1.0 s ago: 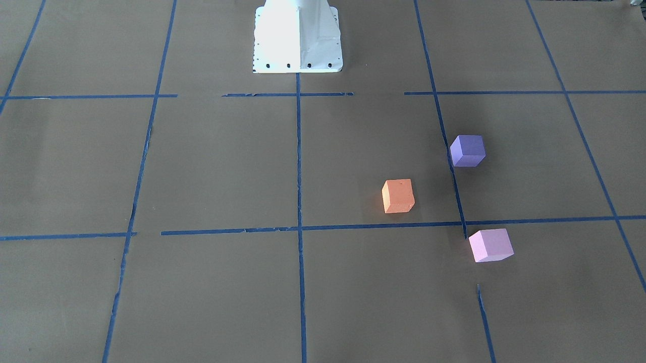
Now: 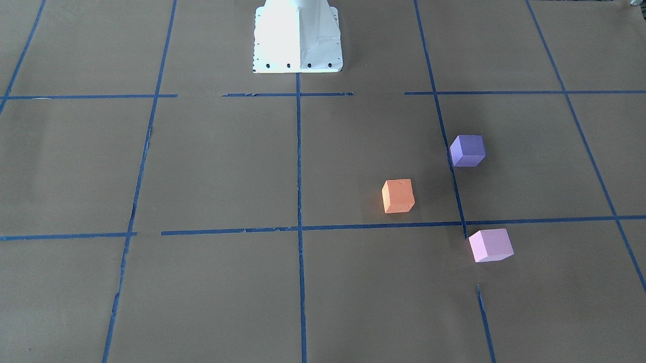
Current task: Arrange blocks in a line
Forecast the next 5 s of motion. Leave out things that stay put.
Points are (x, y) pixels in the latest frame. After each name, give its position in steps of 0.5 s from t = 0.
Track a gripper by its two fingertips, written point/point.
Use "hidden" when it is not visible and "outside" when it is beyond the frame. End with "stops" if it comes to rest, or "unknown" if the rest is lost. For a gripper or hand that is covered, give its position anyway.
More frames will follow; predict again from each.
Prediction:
orange block: (398, 196) (398, 196) (398, 196) (398, 196) (398, 196) (398, 196) (396, 195) (395, 195) (427, 189) (469, 181) (477, 180)
robot's left gripper: outside outside/(627, 166) (577, 185)/(539, 179) (458, 187)/(422, 182) (421, 183)/(385, 184) (414, 187)/(379, 189) (414, 192)/(380, 195) (404, 194)/(379, 196) (432, 188)/(410, 188) (480, 175)/(459, 176) (483, 179)/(464, 179)

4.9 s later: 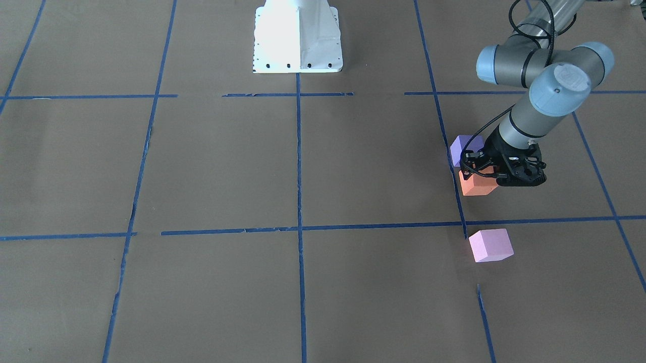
orange block: (477, 179) (477, 187) (477, 192) stops
robot's left gripper: (483, 178)/(464, 177) (482, 187)/(463, 187) (482, 192)/(463, 191) (483, 194)/(464, 194) (499, 196)/(466, 195) (543, 185)/(505, 186) (642, 191)/(594, 185) outside outside outside outside

